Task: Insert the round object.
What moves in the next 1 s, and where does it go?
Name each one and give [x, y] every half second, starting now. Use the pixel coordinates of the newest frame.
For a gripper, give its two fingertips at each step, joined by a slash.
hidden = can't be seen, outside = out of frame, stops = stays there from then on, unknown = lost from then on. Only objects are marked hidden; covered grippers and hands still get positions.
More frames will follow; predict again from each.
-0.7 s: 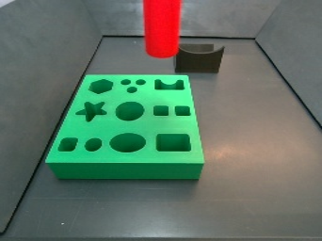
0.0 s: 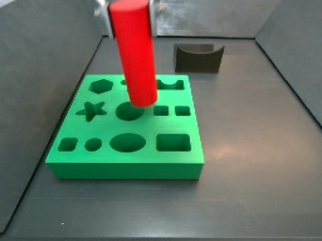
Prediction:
red cylinder peg: [136, 52] [129, 65] [119, 72]
robot gripper: [112, 39]/[153, 36] [106, 52]/[146, 50] [98, 62]/[136, 61]

